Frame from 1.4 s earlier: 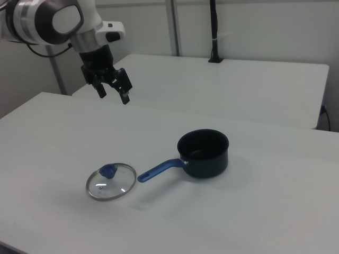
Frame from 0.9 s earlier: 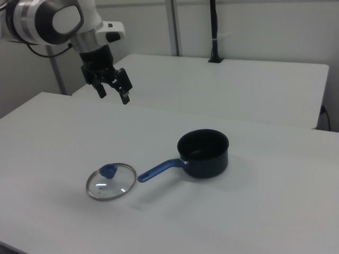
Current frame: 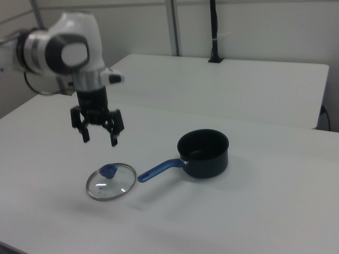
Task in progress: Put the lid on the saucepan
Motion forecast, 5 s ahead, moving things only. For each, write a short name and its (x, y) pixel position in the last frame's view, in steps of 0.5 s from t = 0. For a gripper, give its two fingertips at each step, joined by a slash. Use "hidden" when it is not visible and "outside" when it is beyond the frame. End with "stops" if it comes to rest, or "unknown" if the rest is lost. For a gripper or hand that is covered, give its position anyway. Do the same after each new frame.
glass lid with blue knob: (111, 181) (111, 180) (110, 180) (110, 179) (126, 149) (142, 118) (165, 127) (188, 136) (200, 140) (203, 141) (204, 142)
gripper: (115, 144)/(89, 141) (112, 168)/(95, 160) (115, 174)/(100, 165) (115, 175)/(104, 169) (119, 152)/(107, 146) (146, 113)/(134, 106) (191, 123)/(181, 115) (199, 135)/(190, 127) (203, 138)/(194, 130) (209, 139)/(199, 130) (210, 135)/(198, 123)

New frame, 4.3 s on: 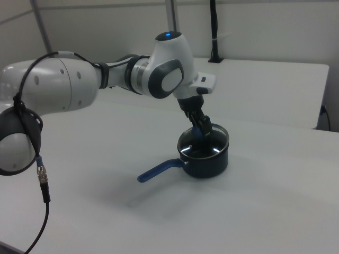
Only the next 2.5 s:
gripper: (208, 138)/(199, 130) (210, 139)/(197, 127) (203, 122)/(190, 110) (161, 103)/(149, 92) (135, 107)/(115, 100) unknown

